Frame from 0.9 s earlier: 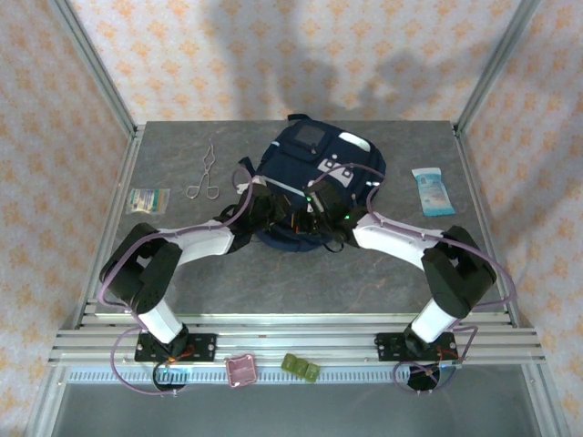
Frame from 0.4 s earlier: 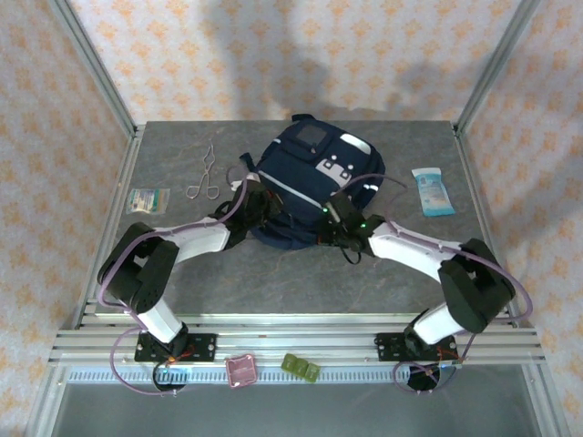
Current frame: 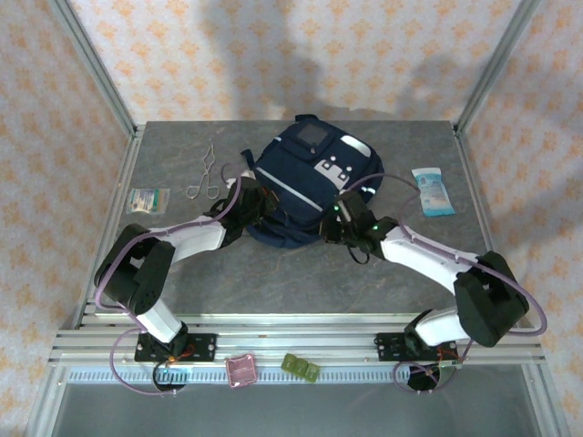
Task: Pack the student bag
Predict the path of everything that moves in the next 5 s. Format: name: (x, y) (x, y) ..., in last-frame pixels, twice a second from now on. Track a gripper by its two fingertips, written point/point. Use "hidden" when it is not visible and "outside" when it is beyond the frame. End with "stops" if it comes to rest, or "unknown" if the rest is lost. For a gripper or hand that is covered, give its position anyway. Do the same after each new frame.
navy blue backpack: (312, 180) (319, 184) (319, 184) (320, 185) (321, 185) (321, 183) (321, 183) (322, 183) (324, 182) (322, 181) (317, 179)
left gripper: (272, 199)/(276, 194) (285, 202)/(289, 196) (287, 202)/(290, 196) (289, 201)/(292, 196) (290, 200)/(293, 194) (288, 193)/(290, 188) (292, 197)/(294, 191) (298, 203)/(300, 197) (295, 208)/(298, 202) (291, 205)/(293, 200) (279, 203)/(283, 196)
right gripper: (322, 233)/(322, 227) (293, 223)/(293, 217) (297, 223)/(296, 217) (300, 223)/(299, 217) (302, 223)/(301, 218) (298, 224)/(297, 218) (301, 226)/(300, 221) (306, 229)/(305, 224) (308, 235)/(308, 229) (329, 230)/(330, 224) (345, 217)/(347, 211)

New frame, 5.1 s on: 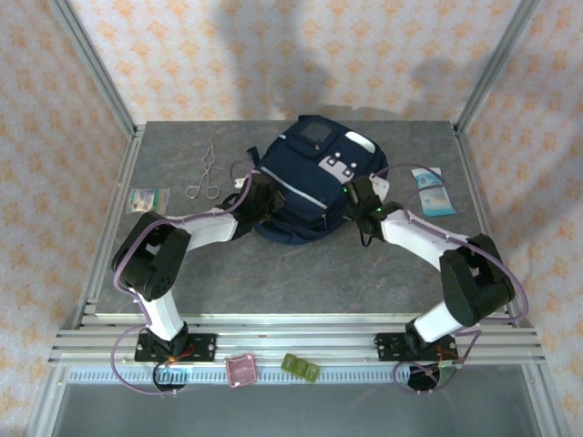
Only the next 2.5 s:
left gripper: (277, 202)/(281, 196) (277, 183)/(283, 171) (220, 171)/(242, 153) (154, 204)/(200, 186) (146, 223)/(190, 206) (153, 219)/(198, 206)
right gripper: (348, 214)/(350, 208) (340, 201)/(349, 195) (356, 157)/(382, 168) (412, 180)/(451, 209) (415, 203)/(453, 229) (411, 201)/(451, 225)

